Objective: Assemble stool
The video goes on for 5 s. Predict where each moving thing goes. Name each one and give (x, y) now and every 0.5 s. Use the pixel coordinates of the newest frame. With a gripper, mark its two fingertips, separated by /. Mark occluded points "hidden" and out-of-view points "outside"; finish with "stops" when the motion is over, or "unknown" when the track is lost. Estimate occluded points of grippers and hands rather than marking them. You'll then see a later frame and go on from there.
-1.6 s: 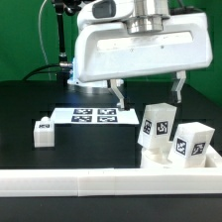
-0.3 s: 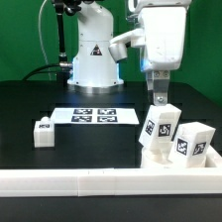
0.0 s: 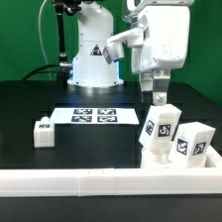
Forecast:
white stool leg with markers: (160, 129) (160, 129) (160, 130) (159, 130) (159, 130) (158, 131) (159, 131) (157, 131) (152, 131) (150, 130) (150, 130)
white stool leg with markers: (191, 147) (191, 147) (192, 147) (194, 146) (195, 147) (192, 146) (190, 146) (189, 147) (188, 147) (187, 147) (186, 145)
gripper: (158, 104)/(148, 102) (166, 112)/(158, 108) (162, 116)/(156, 112) (157, 115)/(154, 113) (153, 115)/(156, 113) (149, 116)/(162, 113) (149, 116)/(169, 114) (146, 117)/(168, 115) (144, 116)/(165, 115) (148, 115)/(163, 114) (152, 114)/(158, 114)

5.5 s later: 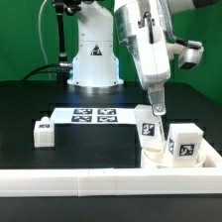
gripper: (158, 114)/(160, 114) (157, 103)/(163, 99) (153, 105)/(171, 101) (144, 102)/(180, 96) (140, 101)/(182, 94) (141, 100)/(182, 94) (144, 106)/(173, 98) (146, 110)/(162, 102) (149, 117)/(162, 108) (149, 120)/(159, 114) (150, 119)/(159, 114)

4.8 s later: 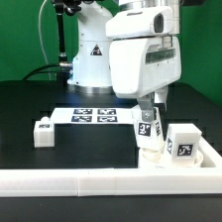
white stool leg with markers: (148, 131) (147, 131) (154, 131) (155, 130) (156, 130) (158, 130) (161, 131) stops
white stool leg with markers: (182, 148) (179, 147) (183, 148) (179, 148) (176, 146) (173, 144) (171, 145) stops
gripper: (151, 119)/(158, 114) (146, 119)/(160, 115) (147, 119)/(168, 117) (147, 117)/(168, 117) (147, 117)/(163, 118) (149, 116)/(158, 118) (159, 115)/(158, 118) (161, 112)/(159, 116) (158, 110)/(165, 113) (158, 106)/(189, 106) (154, 107)/(192, 105)

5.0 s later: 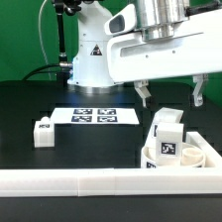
white stool leg with markers: (162, 131) (162, 131) (162, 131) (162, 131) (162, 131) (161, 131) (163, 132) (169, 134) (176, 135) (180, 133) (182, 132)
white stool leg with markers: (169, 146) (169, 146) (169, 146) (169, 146) (169, 146) (169, 146) (167, 146) (158, 144) (151, 140) (150, 136) (149, 133)
gripper: (154, 107)/(192, 105) (152, 110)/(193, 105) (150, 111)/(187, 105) (156, 117)/(179, 110) (153, 119)/(169, 111) (153, 117)/(163, 113) (153, 116)/(171, 114) (160, 115)/(181, 115) (169, 114)/(190, 115) (177, 113)/(194, 115) (183, 113)/(195, 116)

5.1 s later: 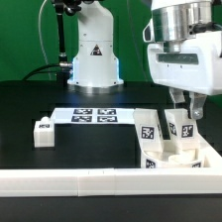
gripper: (184, 113)/(194, 116) (183, 112)/(196, 117) (179, 99)/(200, 103) (176, 100)/(210, 102) (175, 100)/(217, 98) (175, 103)/(214, 99) (177, 104)/(207, 99) (183, 109)/(196, 101) (183, 110)/(186, 102) (196, 115)/(181, 106) (194, 120)/(179, 110)

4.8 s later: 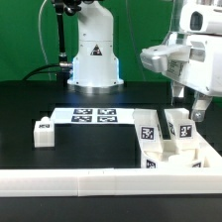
white stool leg with markers: (182, 131) (182, 132) (180, 132) (180, 132) (181, 132) (181, 131) (180, 130) (183, 130) (186, 131) (190, 132) (193, 132)
white stool leg with markers: (148, 133) (148, 133) (146, 133) (146, 130) (147, 128) (149, 125) (150, 123) (152, 123) (153, 122) (157, 122) (160, 121)
round white stool seat: (173, 158) (172, 158) (170, 158) (167, 158) (163, 157) (161, 154) (160, 152) (161, 152) (161, 152) (164, 151) (166, 150)
gripper: (195, 118)/(179, 108) (189, 118)/(181, 113) (185, 118)/(181, 113) (180, 117)/(188, 114) (177, 117)/(191, 115) (172, 114)/(192, 114) (172, 113)/(193, 115) (175, 113)/(192, 116) (180, 112)/(192, 117) (185, 113)/(191, 119) (195, 113)/(194, 119)

